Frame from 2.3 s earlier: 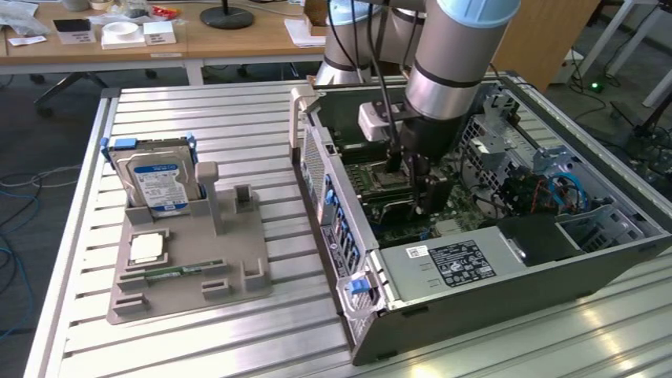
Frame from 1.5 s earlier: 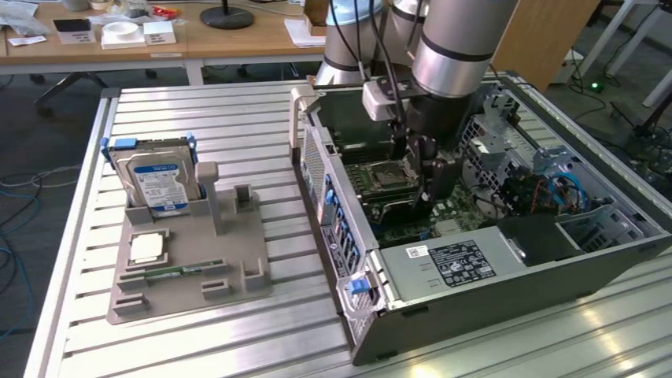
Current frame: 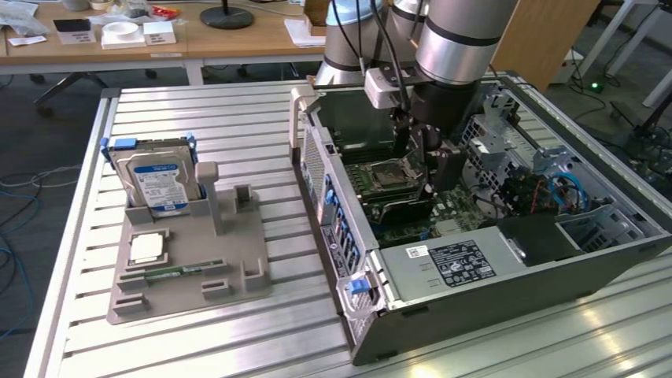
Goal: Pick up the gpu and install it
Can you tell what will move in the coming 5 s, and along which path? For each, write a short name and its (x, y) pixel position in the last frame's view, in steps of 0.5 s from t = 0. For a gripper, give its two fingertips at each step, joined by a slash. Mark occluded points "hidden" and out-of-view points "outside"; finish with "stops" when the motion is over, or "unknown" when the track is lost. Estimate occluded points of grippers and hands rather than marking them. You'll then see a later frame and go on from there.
gripper: (398, 153)/(421, 196) (398, 153)/(421, 196) (398, 156)/(420, 196) (400, 162)/(416, 193) (401, 167)/(413, 190) (403, 172)/(410, 187) (406, 179)/(407, 181) stops

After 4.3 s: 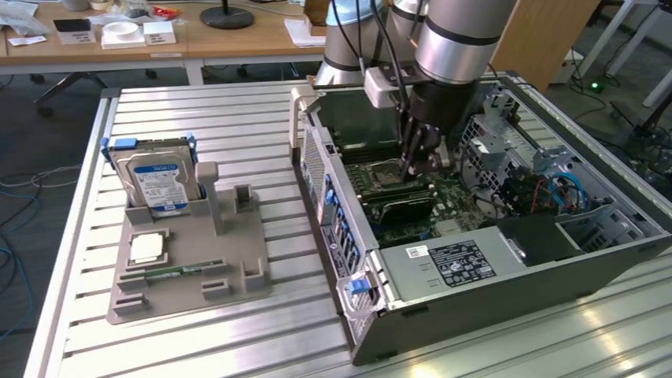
gripper: (406, 179)/(406, 179) (405, 176)/(405, 177) (407, 176)/(407, 176) (406, 178)/(406, 179) (405, 183)/(405, 183) (403, 187)/(403, 187) (403, 189)/(403, 189) (401, 190)/(401, 190) (400, 193)/(400, 193) stops

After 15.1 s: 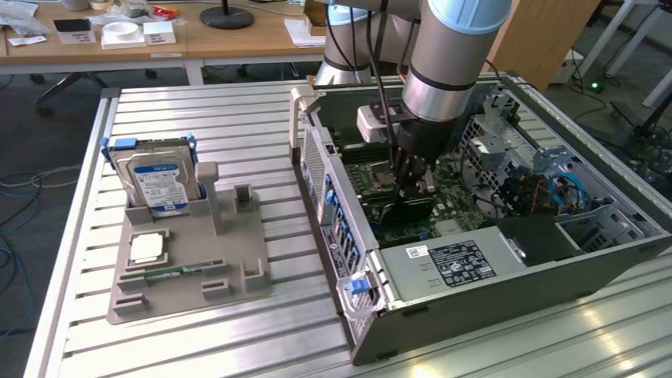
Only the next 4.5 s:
gripper: (398, 201)/(398, 201) (398, 201)/(398, 201) (398, 200)/(398, 200) (399, 196)/(399, 196) (401, 192)/(401, 192) (402, 190)/(402, 191) (402, 188)/(403, 189) (404, 184)/(404, 185) (405, 179)/(405, 180) (407, 175)/(407, 175)

